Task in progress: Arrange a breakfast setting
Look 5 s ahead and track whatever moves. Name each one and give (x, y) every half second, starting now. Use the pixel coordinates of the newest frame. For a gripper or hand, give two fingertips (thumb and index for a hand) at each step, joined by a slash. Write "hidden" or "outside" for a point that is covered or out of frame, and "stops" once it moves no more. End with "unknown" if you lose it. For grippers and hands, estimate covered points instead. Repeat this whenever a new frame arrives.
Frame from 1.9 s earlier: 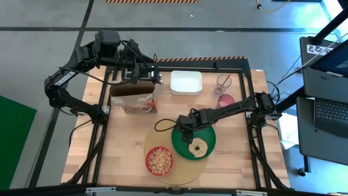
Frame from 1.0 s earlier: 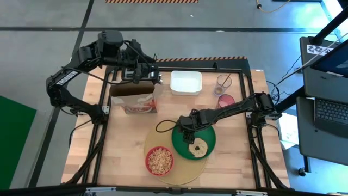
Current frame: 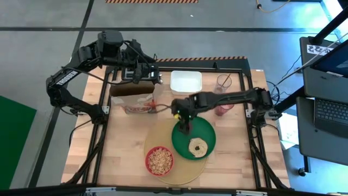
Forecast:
robot's left gripper: (156, 62)/(157, 69) (156, 63)/(157, 70) (158, 67)/(158, 75) (174, 63)/(174, 70) (176, 55)/(177, 62) (176, 54)/(177, 61) (176, 54)/(177, 61) (176, 54)/(177, 61) (176, 55)/(177, 62) stops
robot's right gripper: (178, 128)/(182, 115) (176, 123)/(180, 110) (197, 96)/(206, 84) (213, 80)/(224, 75) (225, 74)/(236, 76) (224, 73)/(233, 74) (225, 73)/(229, 73) (225, 70)/(226, 70) (223, 61)/(224, 61) (221, 69)/(221, 68) (221, 77)/(218, 71)

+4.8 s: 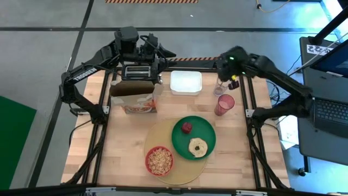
human hand: outside (243, 195)/(247, 189) (243, 195)/(248, 188) (244, 194)/(250, 185) (243, 193)/(248, 182) (242, 193)/(246, 183) (242, 195)/(247, 187) (244, 195)/(249, 190) outside outside outside
robot's left gripper: (176, 56)/(177, 63) (175, 63)/(176, 70) (175, 72)/(174, 80) (175, 79)/(174, 87) stops
robot's right gripper: (220, 73)/(219, 70) (227, 75)/(220, 68) (229, 74)/(223, 71) (231, 76)/(224, 73) (229, 74)/(223, 70) (229, 74)/(223, 71) (226, 73)/(223, 72) (228, 73)/(228, 72) (225, 75)/(225, 75) (224, 75)/(224, 75) (225, 72)/(224, 71)

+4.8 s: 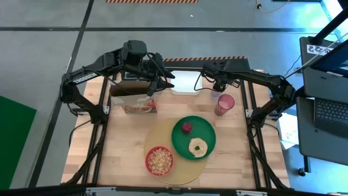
gold spoon: hidden hidden (213, 83) (210, 77) (201, 108) (192, 137) (180, 161) (176, 167) (176, 164) (176, 163) (173, 165)
clear plastic cup: (219, 88) (215, 88) (211, 89) (211, 89) (211, 89) hidden (211, 89) stops
robot's left gripper: (175, 78)/(174, 86) (175, 78)/(174, 86) (176, 77)/(175, 85) (176, 75)/(175, 83) (166, 58)/(167, 66) (166, 61)/(167, 67) (152, 72)/(153, 79) (145, 75)/(145, 82) (147, 78)/(148, 86) (150, 80)/(150, 88) (149, 80)/(150, 88)
robot's right gripper: (225, 74)/(225, 74) (224, 71)/(224, 71) (222, 69)/(222, 69) (222, 64)/(221, 63) (208, 98)/(208, 98) (198, 122)/(198, 121) (182, 144)/(182, 144) (180, 153)/(179, 153) (181, 149)/(180, 149) (177, 150)/(177, 150) (173, 152)/(172, 152)

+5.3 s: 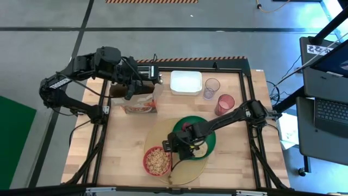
robot's left gripper: (149, 80)/(150, 88) (149, 80)/(150, 88) (149, 80)/(150, 87) (149, 79)/(150, 87) (149, 79)/(150, 87) (149, 80)/(150, 87) (148, 89)/(148, 97) stops
robot's right gripper: (171, 152)/(171, 152) (172, 151)/(171, 151) (172, 148)/(171, 148) (173, 149)/(171, 149) (174, 143)/(170, 143) (172, 155)/(169, 152) (172, 168)/(171, 167) (179, 175)/(179, 175) (179, 175)/(179, 175) (176, 179)/(176, 179) (173, 179)/(173, 178)

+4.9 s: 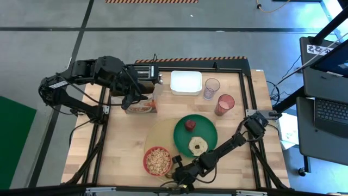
robot's left gripper: (148, 90)/(148, 98) (148, 90)/(148, 98) (145, 100)/(144, 108) (151, 125)/(151, 132) (151, 126)/(153, 131) (150, 130)/(153, 135) (152, 137)/(154, 140) stops
robot's right gripper: (172, 179)/(172, 178) (174, 173)/(174, 173) (174, 166)/(174, 166) (175, 163)/(175, 163) (174, 161)/(174, 161) (174, 160)/(174, 160) (176, 160)/(176, 160) (182, 164)/(182, 164) (182, 161)/(182, 161) (181, 159)/(181, 159) (178, 157)/(178, 156)

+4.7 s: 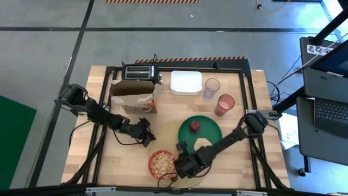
robot's left gripper: (152, 136)/(154, 139) (152, 136)/(154, 139) (152, 136)/(154, 138) (152, 134)/(154, 137) (151, 133)/(153, 135) (153, 125)/(154, 127) (154, 109)/(153, 113) (132, 87)/(131, 92) (115, 84)/(114, 88) (117, 100)/(114, 103) (110, 103)/(105, 106)
robot's right gripper: (179, 158)/(179, 158) (179, 156)/(179, 156) (183, 146)/(183, 146) (179, 131)/(179, 131) (178, 126)/(178, 126) (168, 116)/(168, 116) (172, 99)/(172, 99) (200, 83)/(200, 83) (207, 82)/(207, 82) (213, 84)/(213, 84) (214, 83)/(214, 83)

